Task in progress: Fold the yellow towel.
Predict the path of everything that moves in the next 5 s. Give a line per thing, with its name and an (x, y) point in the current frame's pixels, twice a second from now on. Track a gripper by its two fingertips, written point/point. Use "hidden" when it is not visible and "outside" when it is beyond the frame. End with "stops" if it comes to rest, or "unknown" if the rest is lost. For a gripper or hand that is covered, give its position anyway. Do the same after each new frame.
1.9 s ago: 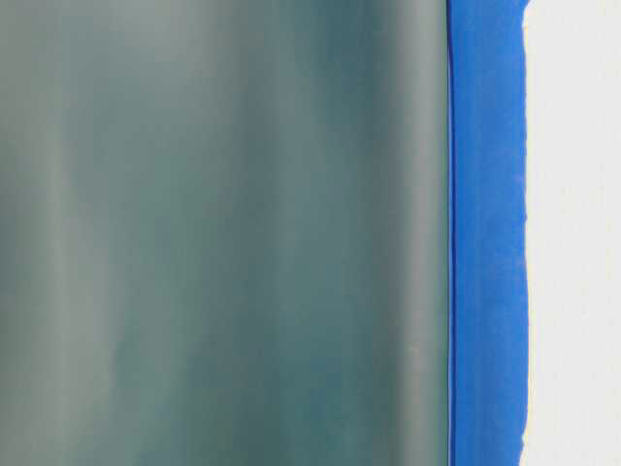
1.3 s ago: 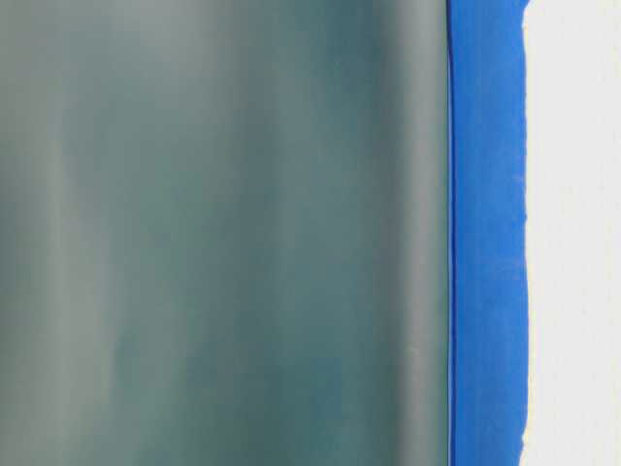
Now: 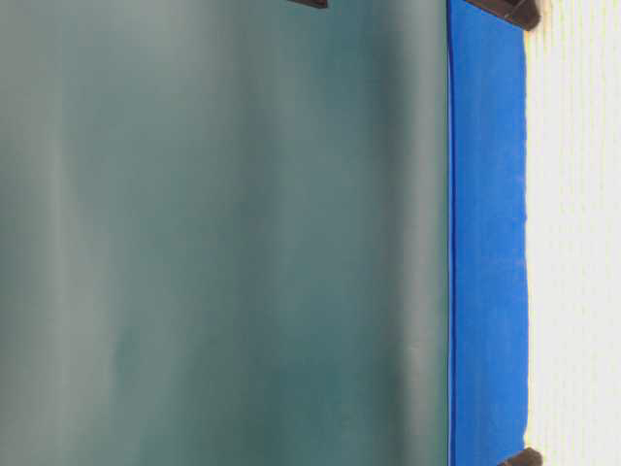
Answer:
yellow striped towel: (577, 233) (572, 230) (566, 228) (568, 232) (585, 236) (599, 223) (606, 197) (614, 171) (615, 165) (615, 165) (615, 157)
left gripper: (534, 450)/(540, 458) (517, 452)/(524, 459) (501, 452)/(509, 460) (493, 452)/(502, 460) outside outside outside outside outside outside outside
right gripper: (530, 28)/(538, 20) (501, 35)/(509, 28) (481, 36)/(490, 29) (478, 31)/(487, 23) outside outside outside outside outside outside outside

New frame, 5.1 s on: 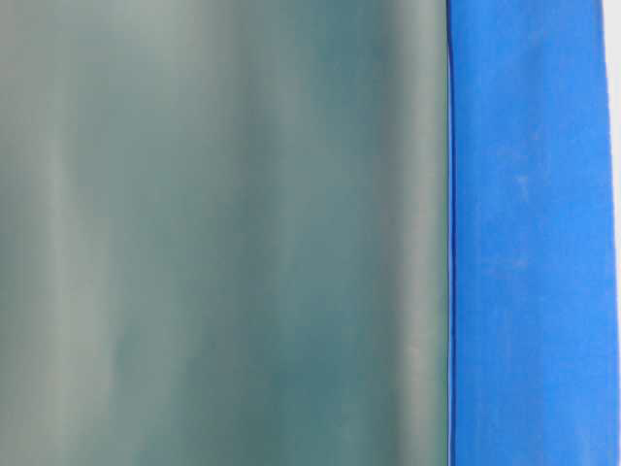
yellow striped towel: (615, 155) (568, 211) (540, 235) (522, 208) (512, 129) (503, 79) (519, 101) (536, 140) (543, 178) (551, 216) (565, 248)
left gripper: outside outside outside (443, 306)/(459, 320) (427, 88)/(446, 95) (444, 0)/(465, 0) (502, 7)/(525, 12) (552, 50)/(573, 64) (587, 138)/(599, 152) (615, 214)/(619, 239) (594, 262)/(613, 327)
right gripper: outside outside outside (383, 113)/(391, 106) (351, 147)/(359, 140) (351, 153)/(359, 146) (371, 154)/(379, 147) (391, 179)/(397, 172) (397, 210)/(403, 204) (403, 235)/(409, 229) (400, 230)/(407, 224)

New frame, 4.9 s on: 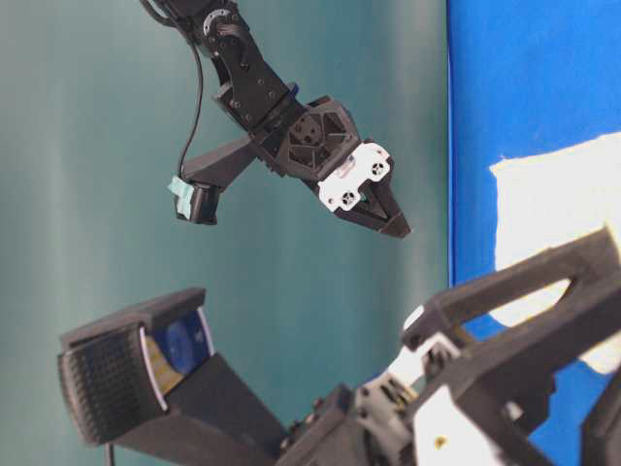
yellow striped towel: (565, 248) (565, 248) (565, 248) (565, 248) (565, 248) (565, 248) (563, 249) (557, 253) (548, 257) (531, 254) (527, 260)
left gripper: (609, 238)/(619, 306) (528, 368)/(582, 422) (499, 350)/(536, 386) (471, 330)/(490, 350) (456, 307)/(461, 313) (500, 287)/(507, 293) (508, 287)/(514, 293) (498, 288)/(504, 294) (478, 288)/(484, 294) (440, 288)/(447, 295) (438, 314)/(445, 321)
right gripper: (404, 237)/(410, 231) (381, 198)/(389, 192) (404, 186)/(411, 180) (426, 175)/(433, 168) (457, 168)/(463, 162) (498, 183)/(505, 177) (508, 192)/(514, 185) (503, 194)/(509, 188) (487, 194)/(494, 188) (446, 198)/(453, 191) (456, 195)/(465, 186)

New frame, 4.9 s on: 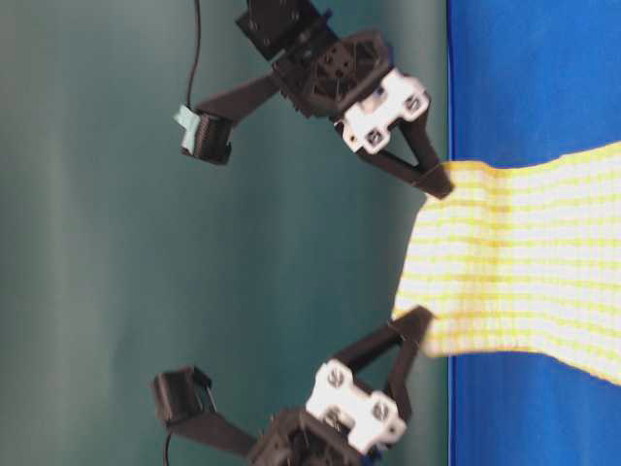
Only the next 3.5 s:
yellow striped towel: (521, 260) (552, 257) (582, 254) (594, 255) stops
left gripper: (423, 309)/(431, 316) (505, 336)/(510, 346) (586, 363)/(589, 376) (617, 381)/(619, 395) (613, 382)/(619, 413) (545, 407)/(575, 448) outside outside
right gripper: (443, 197)/(452, 188) (509, 186)/(519, 175) (574, 175)/(587, 161) (612, 167)/(617, 152) (619, 162)/(619, 124) (578, 157)/(609, 117) outside outside

